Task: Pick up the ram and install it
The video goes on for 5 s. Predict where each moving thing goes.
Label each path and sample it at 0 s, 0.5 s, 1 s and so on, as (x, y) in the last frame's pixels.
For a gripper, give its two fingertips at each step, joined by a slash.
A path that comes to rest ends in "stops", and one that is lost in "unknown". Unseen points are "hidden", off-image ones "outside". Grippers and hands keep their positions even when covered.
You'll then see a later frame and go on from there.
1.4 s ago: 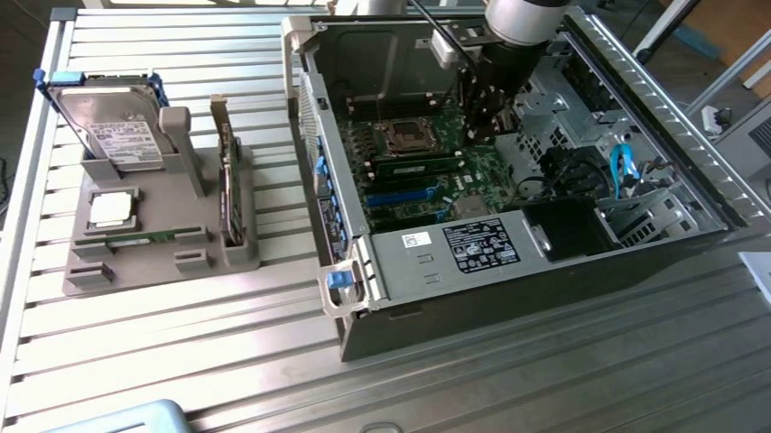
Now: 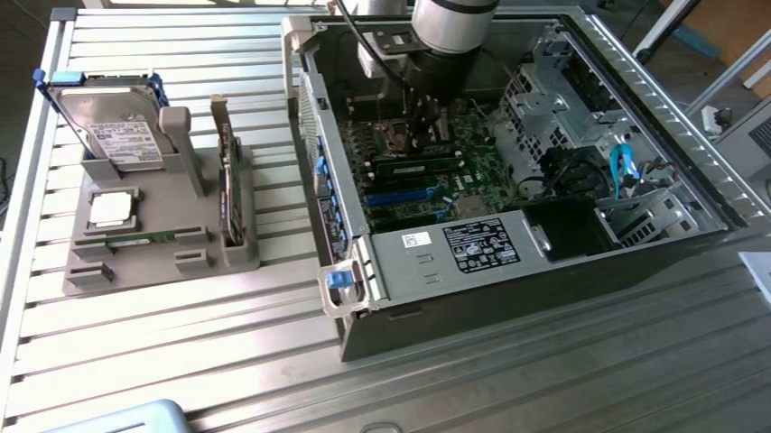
gripper: (415, 147)/(415, 148) (413, 152)/(413, 152) (411, 155)/(411, 156) (409, 158)/(409, 158) (407, 160)/(407, 160) (408, 158)/(408, 158) (413, 143)/(413, 143) (417, 131)/(417, 132) stops

